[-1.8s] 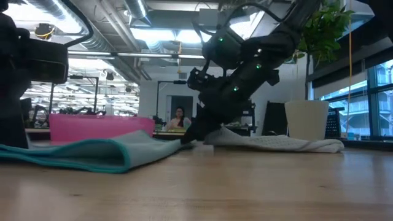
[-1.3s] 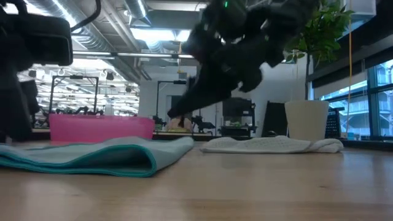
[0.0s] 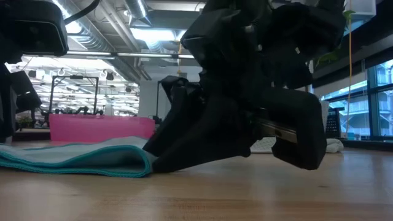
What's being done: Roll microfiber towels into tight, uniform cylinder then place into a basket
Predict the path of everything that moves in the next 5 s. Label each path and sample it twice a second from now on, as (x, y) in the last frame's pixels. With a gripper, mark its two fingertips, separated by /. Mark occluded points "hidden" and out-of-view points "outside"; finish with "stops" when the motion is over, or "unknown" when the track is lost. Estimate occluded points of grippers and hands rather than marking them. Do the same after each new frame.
teal-edged microfiber towel: (89, 157) (85, 155) (83, 155) (81, 154) (80, 154) (79, 153) (79, 153) (82, 127) (86, 107) (90, 113) (93, 124)
robot's left gripper: (3, 130)/outside (33, 125)/(24, 118) outside outside (13, 133)/outside outside outside outside outside outside (29, 105)/(29, 105)
robot's right gripper: (157, 176)/(146, 164) (151, 171)/(150, 171) (150, 169)/(150, 169) (150, 169)/(149, 169) (147, 166)/(147, 166) (145, 164)/(145, 164) (147, 161)/(147, 161) (160, 122)/(160, 122) (183, 62)/(183, 62) (169, 78)/(169, 78) (159, 88)/(159, 88)

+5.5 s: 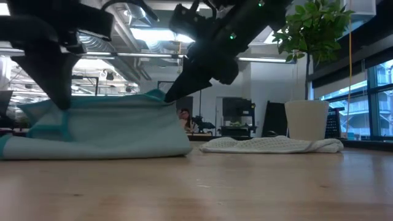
teal-edged microfiber towel: (101, 128) (105, 125) (109, 125) (108, 128) (104, 132) (102, 136) (99, 144) (99, 144) (96, 144) (75, 148) (74, 148)
robot's left gripper: (65, 107)/(65, 107) (73, 105)/(73, 105) (81, 105)/(81, 105) (85, 106)/(85, 106) (87, 106)/(87, 106) (90, 107)/(90, 108) (89, 107)/(90, 110) (75, 116)/(75, 118) (56, 147)/(55, 150) outside outside
robot's right gripper: (164, 97)/(164, 97) (163, 95)/(163, 95) (164, 96)/(164, 96) (164, 96)/(164, 95) (164, 97)/(165, 94) (164, 98)/(166, 93) (159, 97)/(160, 95) (163, 122)/(160, 119) (158, 118)/(156, 115) (164, 119)/(157, 117) (154, 99)/(143, 96)

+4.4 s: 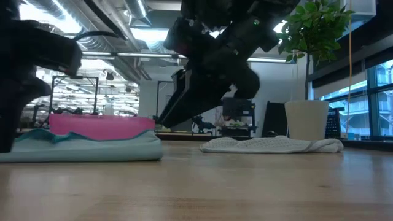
teal-edged microfiber towel: (75, 148) (74, 148) (73, 148) (72, 149) (72, 149) (72, 149) (72, 149) (68, 148) (66, 147) (67, 142) (72, 138)
robot's right gripper: (163, 120)/(158, 118) (154, 99)/(143, 96) (152, 102)/(143, 98) (148, 132)/(138, 124) (144, 154)/(135, 143) (144, 159)/(136, 148) (143, 158)/(138, 151) (140, 154)/(140, 154) (142, 138)/(142, 138) (140, 118)/(140, 118) (137, 111)/(137, 111)

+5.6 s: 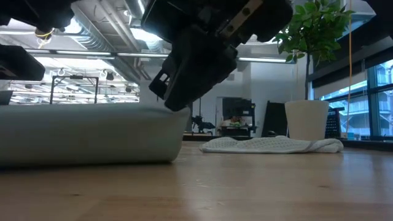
teal-edged microfiber towel: (79, 134) (69, 137) (63, 145) (62, 146) (62, 145) (62, 145) (64, 147) (66, 146) (65, 147) stops
robot's right gripper: (166, 101)/(165, 101) (140, 107)/(140, 108) (130, 133)/(130, 134) (130, 148)/(130, 148) (132, 152)/(132, 153) (132, 153)/(132, 153) (130, 152)/(130, 152) (132, 123)/(131, 126) (111, 116)/(107, 118) (114, 144)/(112, 143) (114, 148)/(112, 147)

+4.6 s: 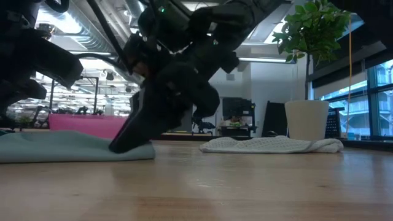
robot's right gripper: (114, 147)/(111, 146) (113, 148)/(111, 146) (114, 148)/(111, 147) (114, 148)/(111, 147) (123, 131)/(118, 129) (124, 156)/(120, 150) (124, 158)/(124, 157) stops

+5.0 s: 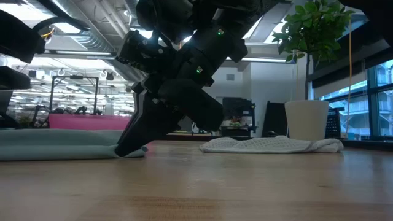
teal-edged microfiber towel: (61, 145) (64, 145) (66, 146) (69, 146) (72, 144) (75, 145) (75, 145) (75, 145) (77, 142) (86, 142) (95, 146)
robot's right gripper: (125, 157)/(125, 157) (125, 157)/(124, 157) (125, 157)/(125, 157) (137, 152)/(136, 152) (139, 143)/(139, 143) (142, 144)/(141, 144) (141, 143)/(140, 143) (140, 142)/(140, 142) (145, 136)/(145, 136) (163, 108)/(162, 109) (177, 142)/(176, 142)

